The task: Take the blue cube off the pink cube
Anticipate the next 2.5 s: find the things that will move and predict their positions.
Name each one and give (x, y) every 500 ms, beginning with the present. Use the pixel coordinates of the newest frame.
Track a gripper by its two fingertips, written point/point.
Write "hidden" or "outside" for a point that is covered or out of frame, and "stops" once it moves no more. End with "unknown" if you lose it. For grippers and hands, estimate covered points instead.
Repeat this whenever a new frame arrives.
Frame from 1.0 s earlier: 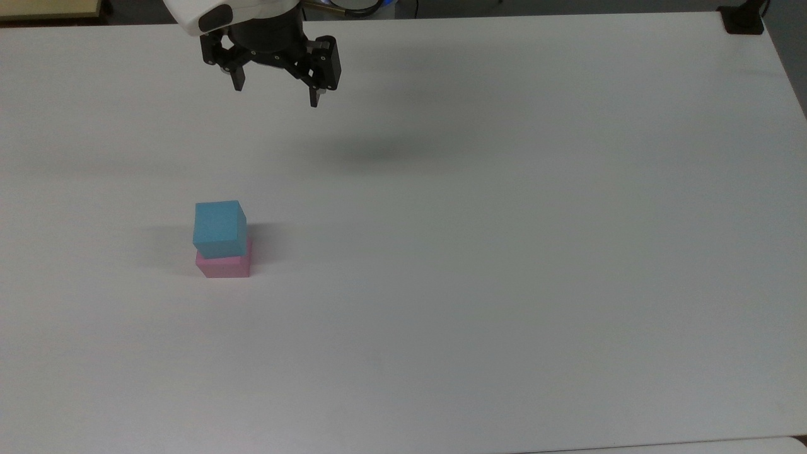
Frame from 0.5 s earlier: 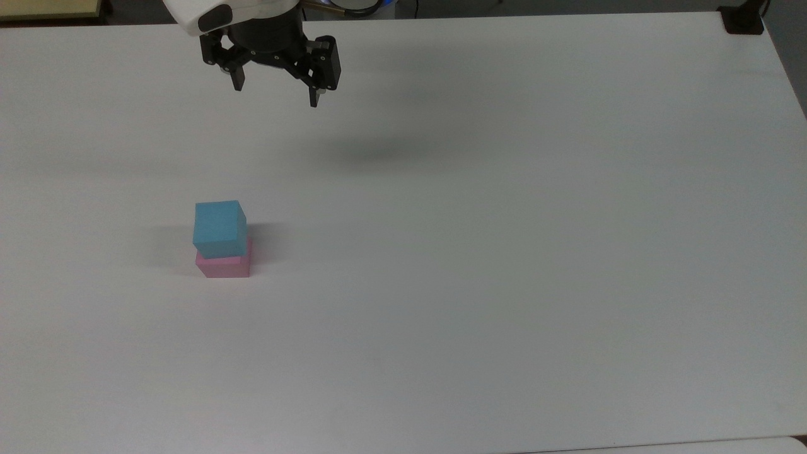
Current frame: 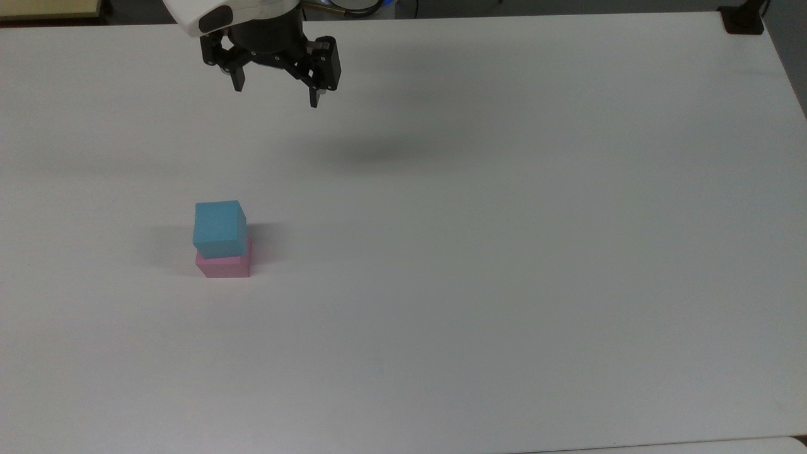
blue cube: (219, 230) (219, 230) (219, 230) (226, 230) (278, 233) (351, 237)
gripper: (243, 87)/(311, 101) (233, 135)/(301, 141) (193, 202)/(255, 208) (204, 228)/(251, 232) (263, 233)/(300, 234) (347, 236)/(383, 237)

